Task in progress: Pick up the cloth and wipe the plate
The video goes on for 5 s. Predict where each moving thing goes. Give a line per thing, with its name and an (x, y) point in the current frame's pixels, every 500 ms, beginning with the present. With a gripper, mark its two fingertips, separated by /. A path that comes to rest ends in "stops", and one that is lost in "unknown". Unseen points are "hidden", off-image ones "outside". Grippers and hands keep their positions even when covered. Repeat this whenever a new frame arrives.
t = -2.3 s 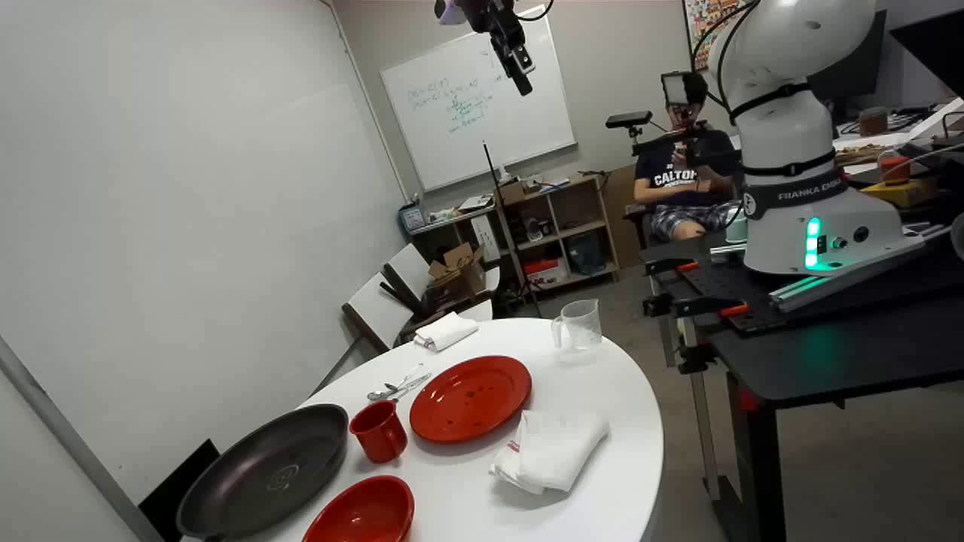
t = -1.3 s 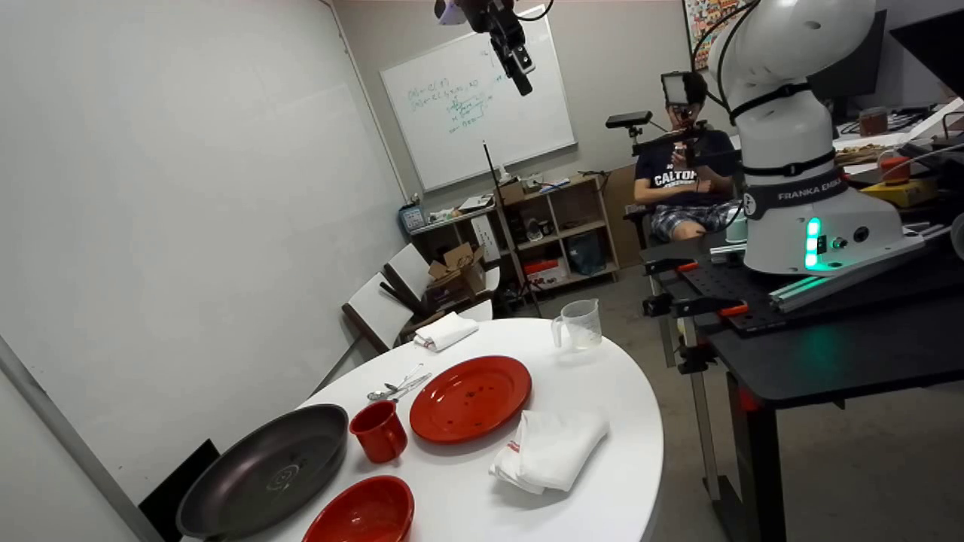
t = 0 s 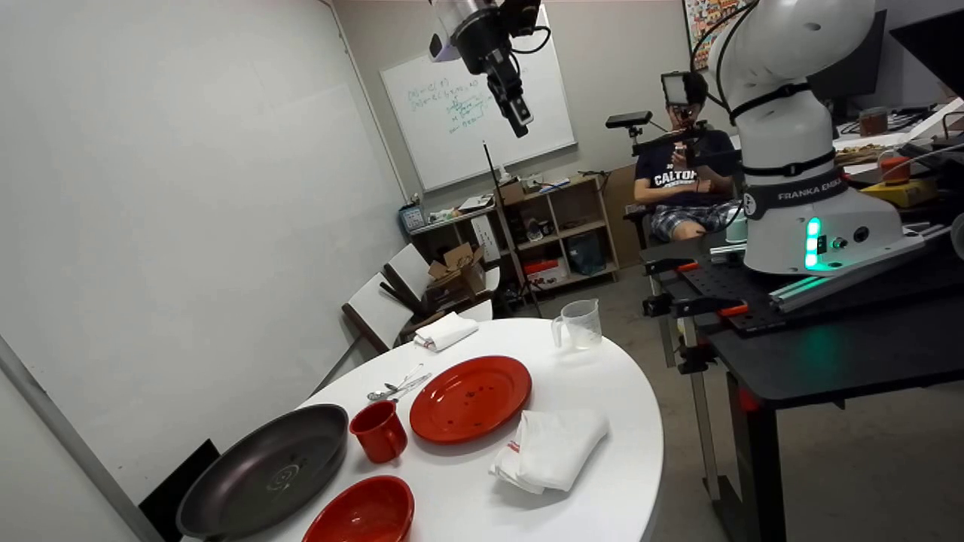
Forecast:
gripper: (522, 136)/(526, 126) (527, 184)/(539, 183) (524, 237)/(545, 245) (518, 290)/(535, 312) (505, 328)/(512, 358) (545, 388)/(551, 432) (547, 403)/(551, 451) (547, 403)/(551, 451) (552, 409)/(557, 457) (557, 428)/(563, 481) (544, 440)/(546, 493)

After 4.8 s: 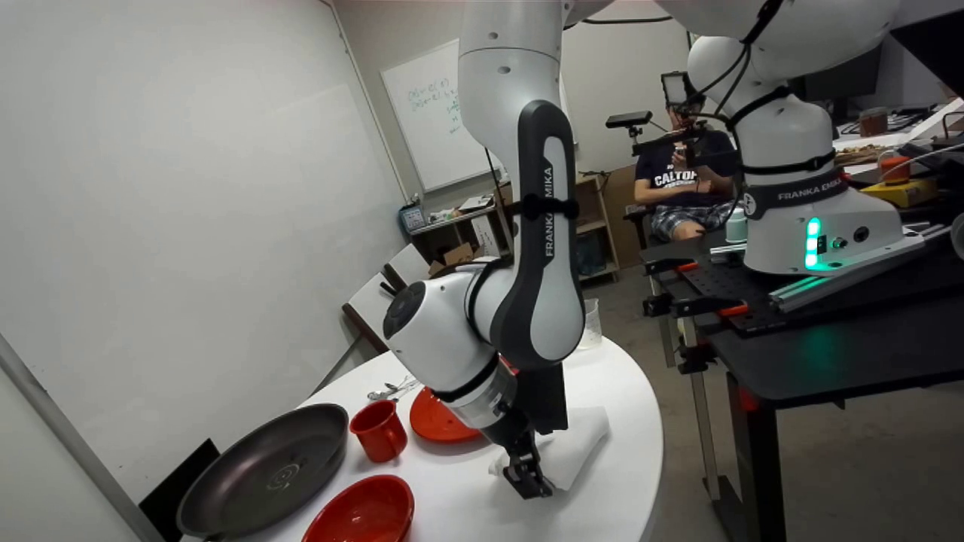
white cloth with red stripes: (548, 450) (552, 447) (556, 444) (546, 434) (518, 389) (492, 357) (465, 353) (457, 358) (457, 364) (444, 371) (425, 380)
gripper: (545, 436)/(548, 491) (547, 452)/(548, 487) (547, 457)/(546, 466) (541, 444)/(540, 453) (497, 383)/(495, 391) (481, 344)/(477, 350) (445, 338)/(439, 344) (441, 346)/(436, 352) (443, 352)/(438, 358) (424, 364)/(418, 370) (408, 368)/(401, 372)

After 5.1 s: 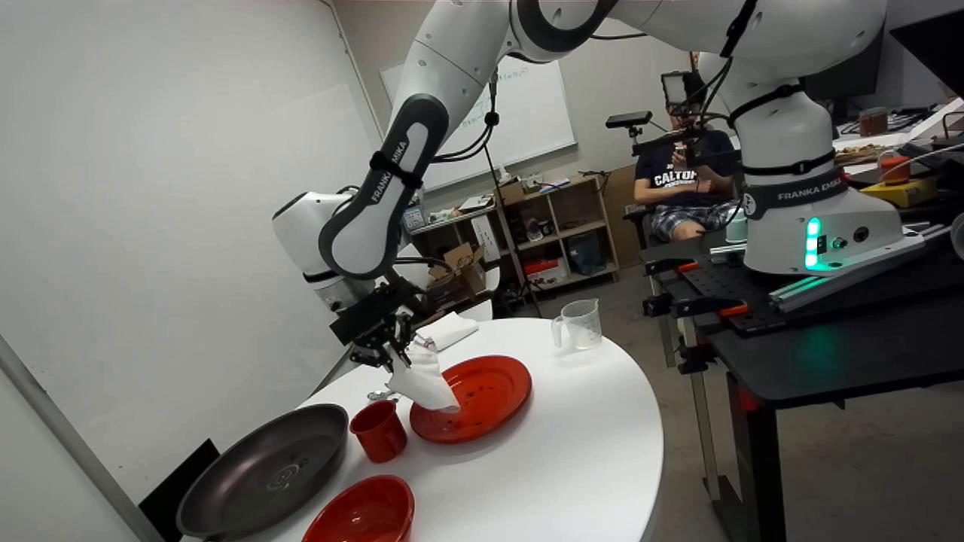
white cloth with red stripes: (420, 382) (419, 382) (419, 382) (421, 381) (427, 379) (443, 381) (466, 386) (478, 387) (470, 393) (460, 398) (456, 398)
gripper: (406, 368)/(399, 373) (404, 369)/(397, 374) (404, 369)/(397, 374) (404, 369)/(398, 374) (413, 364)/(406, 368) (427, 368)/(421, 372) (449, 379)/(443, 383) (463, 389)/(457, 392) (454, 394)/(448, 398) (430, 411)/(424, 414) (437, 401)/(431, 405)

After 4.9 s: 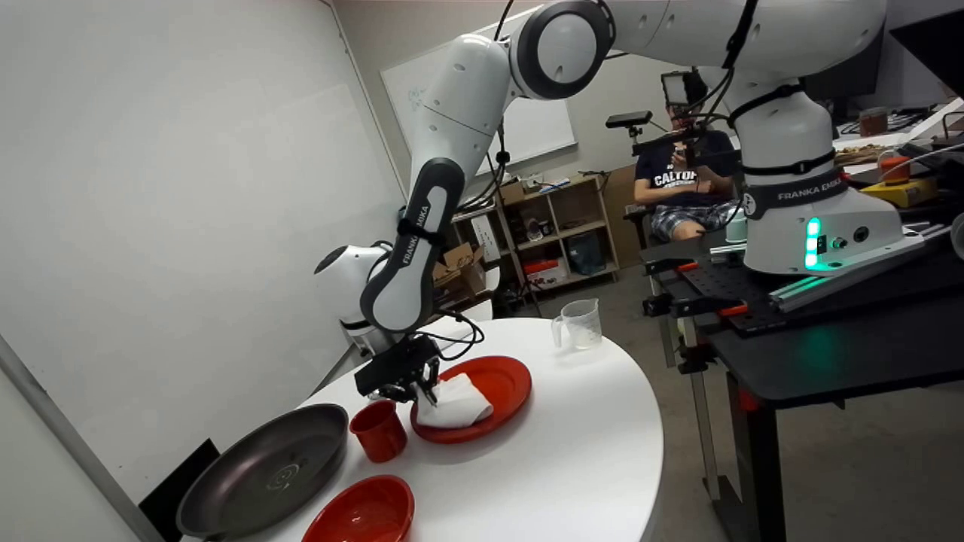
white cloth with red stripes: (452, 402) (475, 389) (493, 384) (479, 398) (449, 402) (450, 393) (450, 384) (464, 378) (454, 388) (443, 395) (432, 383)
gripper: (433, 404)/(426, 408) (457, 387)/(452, 390) (479, 389)/(474, 394) (463, 403)/(458, 408) (433, 409)/(428, 412) (420, 394)/(414, 396) (436, 387)/(431, 389) (450, 379)/(445, 382) (438, 389)/(432, 392) (425, 395)/(419, 398) (419, 384)/(413, 386)

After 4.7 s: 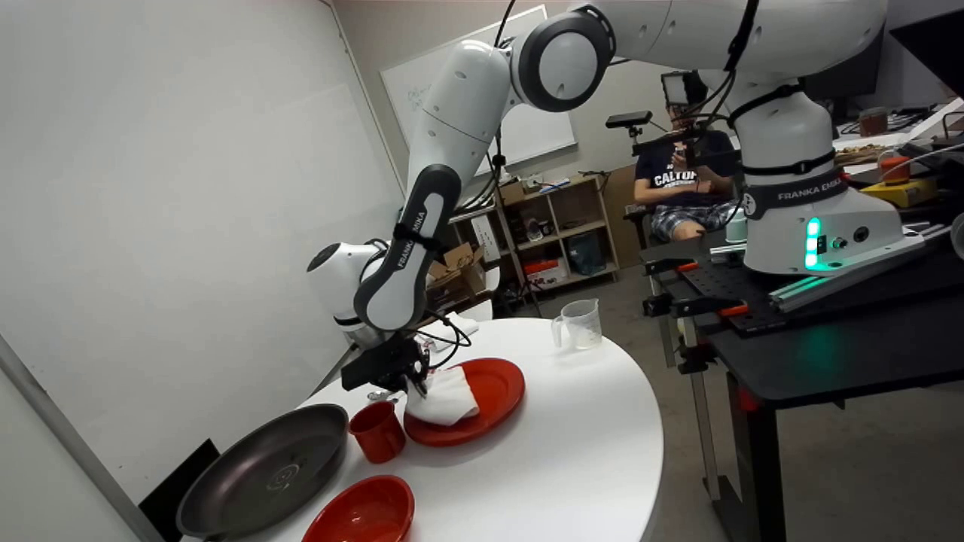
white cloth with red stripes: (440, 396) (429, 376) (424, 353) (429, 329) (435, 323) (441, 323) (448, 340) (460, 354) (481, 370) (498, 396) (504, 432)
gripper: (422, 395)/(416, 397) (418, 374)/(412, 376) (405, 338)/(399, 341) (417, 315)/(411, 318) (428, 307)/(422, 309) (427, 311)/(421, 314) (433, 329)/(427, 333) (441, 342)/(434, 346) (463, 355)/(456, 360) (476, 379)/(470, 385) (479, 423)/(473, 430)

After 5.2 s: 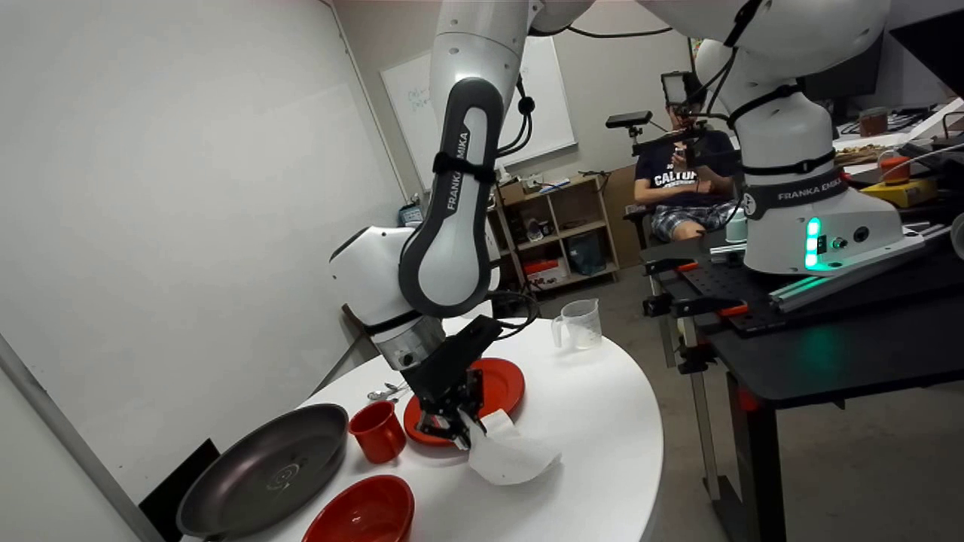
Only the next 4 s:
white cloth with red stripes: (506, 449) (511, 462) (518, 474) (513, 476) stops
gripper: (480, 439)/(474, 446) (479, 459)/(474, 466) (487, 471)/(481, 479) (494, 459)/(473, 487) (490, 430)/(453, 476) (461, 370)/(422, 404) (457, 322)/(418, 344) (459, 305)/(420, 323) (460, 305)/(421, 324)

